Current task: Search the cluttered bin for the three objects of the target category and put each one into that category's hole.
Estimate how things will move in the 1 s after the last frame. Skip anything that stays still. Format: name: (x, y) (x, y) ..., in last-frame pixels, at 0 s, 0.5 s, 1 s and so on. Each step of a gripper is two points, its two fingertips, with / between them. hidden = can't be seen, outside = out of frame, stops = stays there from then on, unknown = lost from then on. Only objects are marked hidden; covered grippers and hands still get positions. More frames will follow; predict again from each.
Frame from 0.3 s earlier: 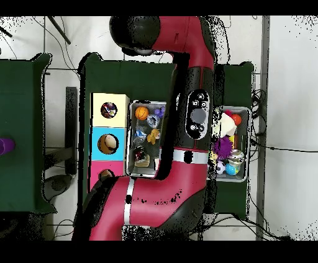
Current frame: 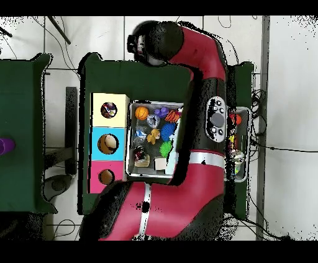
gripper: (143, 45)/(154, 47) (186, 61)/(196, 64) (188, 73)/(198, 75)

